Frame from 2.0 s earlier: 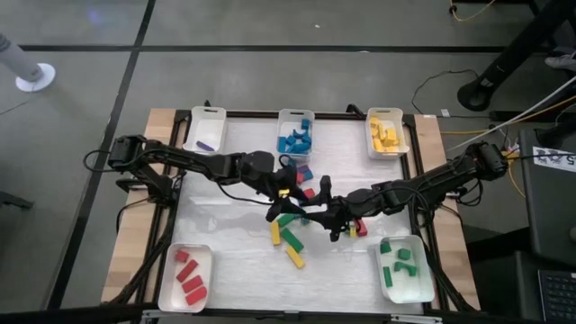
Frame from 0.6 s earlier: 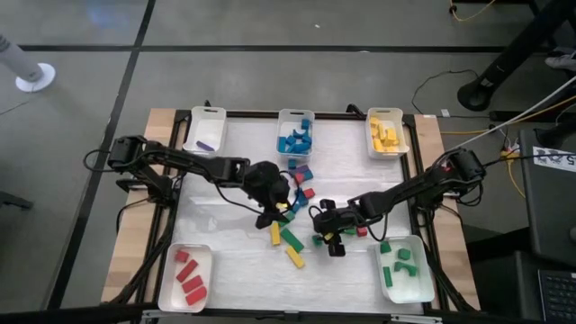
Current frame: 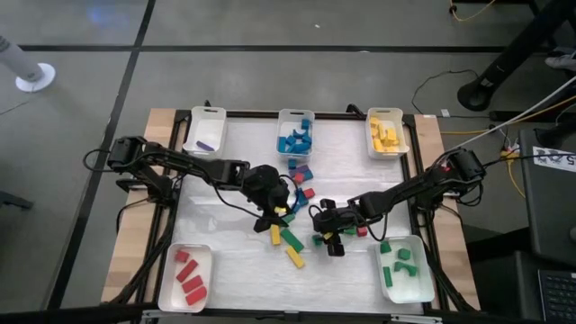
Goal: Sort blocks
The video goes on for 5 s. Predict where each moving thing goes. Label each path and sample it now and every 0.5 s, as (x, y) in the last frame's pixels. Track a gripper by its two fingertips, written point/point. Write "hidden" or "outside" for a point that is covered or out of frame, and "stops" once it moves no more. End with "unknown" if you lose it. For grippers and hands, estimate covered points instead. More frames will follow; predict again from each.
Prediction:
robot's right gripper: (316, 241)/(315, 230) (316, 247)/(314, 231) (316, 249)/(313, 234) (315, 245)/(314, 238) (336, 251)/(334, 243) (382, 249)/(382, 240) (398, 268)/(399, 257) (393, 265)/(397, 253) (391, 267)/(395, 251) (391, 268)/(395, 252) (373, 256)/(378, 240)

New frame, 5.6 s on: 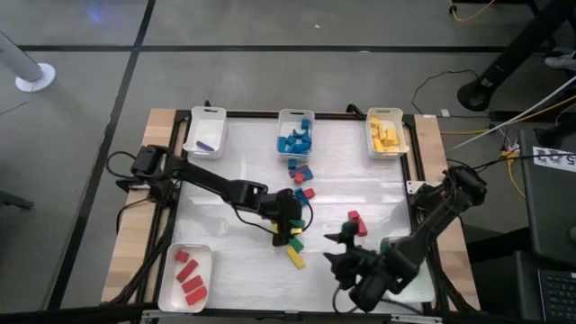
long green block: (295, 222) (297, 233) (297, 238) (296, 240) (295, 240) (295, 240) hidden hidden hidden hidden hidden
robot's left gripper: (300, 222)/(300, 229) (304, 231)/(301, 238) (304, 237)/(300, 244) (303, 242)/(299, 249) (303, 242)/(299, 250) (305, 236)/(299, 248) (298, 216)/(294, 227) (301, 191)/(300, 203) (295, 197)/(295, 208) (297, 197)/(297, 208) (301, 200)/(302, 211)
robot's right gripper: (325, 254)/(326, 237) (311, 254)/(308, 238) (304, 250)/(302, 236) (300, 248)/(297, 236) (296, 242)/(294, 236) (295, 242)/(294, 238) (330, 242)/(330, 237) (387, 252)/(389, 247) (392, 260)/(394, 256) stops

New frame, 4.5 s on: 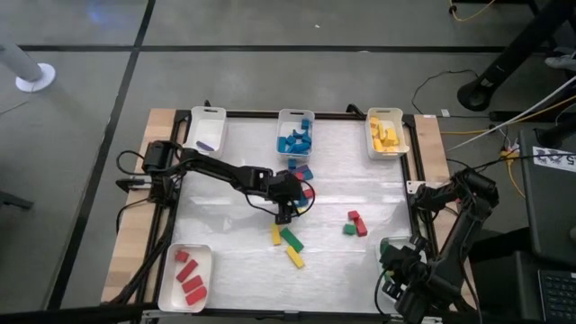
small blue block: hidden (295, 207) (295, 207) hidden hidden hidden hidden hidden (291, 146) stops
blue arch block: (301, 197) (301, 197) (302, 197) (306, 197) (320, 195) (326, 196) stops
red cube: (309, 193) (309, 193) (309, 193) (310, 192) (319, 182) (326, 177) stops
robot's left gripper: (297, 197)/(297, 208) (301, 200)/(302, 211) (300, 200)/(301, 212) (297, 201)/(299, 212) (297, 202)/(298, 206) (298, 203)/(299, 206) (307, 177)/(308, 180) (293, 129)/(295, 132) (289, 122)/(293, 129) (282, 133)/(287, 141) (276, 152)/(279, 161)
robot's right gripper: (393, 263)/(397, 256) (390, 264)/(396, 254) (385, 262)/(391, 252) (384, 262)/(390, 252) (383, 261)/(389, 251) (380, 259)/(385, 249) (365, 240)/(371, 230) (360, 204)/(362, 194) (347, 176)/(351, 167) (336, 173)/(339, 164) (328, 177)/(331, 169)

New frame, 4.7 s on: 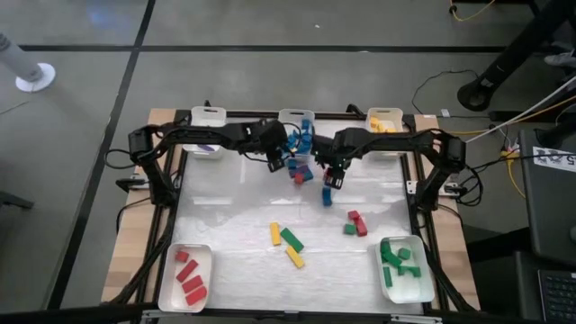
robot's left gripper: (278, 142)/(281, 151) (275, 157)/(278, 166) stops
robot's right gripper: (334, 173)/(337, 165) (329, 178)/(331, 170) (323, 177)/(326, 169) (328, 177)/(328, 168) (331, 174)/(328, 166) (331, 173)/(325, 166) (329, 178)/(322, 171) (331, 177)/(324, 171) (331, 176)/(327, 168) (330, 175)/(325, 168) (328, 173)/(324, 161)

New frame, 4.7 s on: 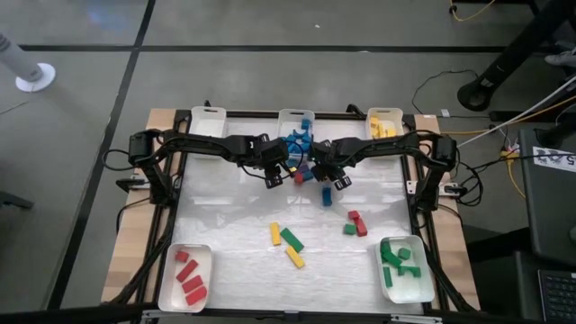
red cube: hidden hidden hidden hidden (331, 165) (330, 165) (321, 162) (295, 159) (270, 153) (268, 151) (265, 150)
robot's left gripper: (276, 158)/(279, 167) (276, 158)/(279, 167) (276, 158)/(279, 167) (276, 158)/(279, 167) (276, 158)/(279, 167) (271, 166)/(274, 174) (260, 160)/(263, 169) (245, 150)/(251, 156) (243, 149)/(250, 154) (253, 146)/(259, 151) (261, 148)/(268, 153)
robot's right gripper: (330, 173)/(326, 164) (330, 171)/(327, 158) (333, 172)/(332, 159) (333, 173)/(334, 161) (335, 175)/(336, 163) (333, 173)/(333, 167) (327, 169)/(327, 163) (295, 168)/(295, 160) (265, 156)/(266, 147) stops

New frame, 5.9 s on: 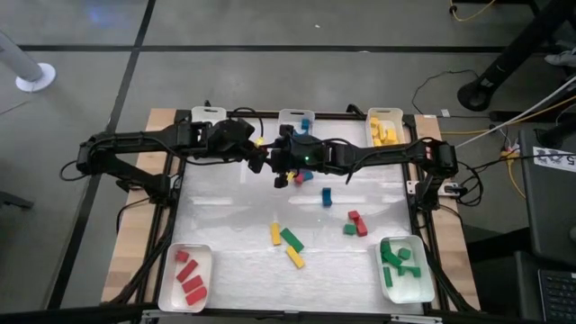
red cube: (265, 151) (264, 150) (261, 150) (230, 174) hidden hidden hidden hidden hidden hidden (201, 257)
robot's left gripper: (261, 147)/(268, 152) (263, 148)/(266, 151) (262, 149)/(265, 151) (237, 172)/(239, 175) (203, 229)/(205, 233) (192, 254)/(194, 259) (189, 252)/(191, 257) (191, 251)/(193, 256) (191, 252)/(193, 257) (190, 258)/(193, 267) (194, 272)/(196, 281)
robot's right gripper: (259, 158)/(260, 148) (259, 156)/(260, 147) (261, 157)/(264, 138) (284, 162)/(286, 144) (295, 194)/(293, 176) (293, 205)/(292, 188) (292, 208)/(292, 191) (294, 208)/(294, 191) (294, 211)/(294, 195) (290, 215)/(292, 199) (278, 218)/(288, 206)

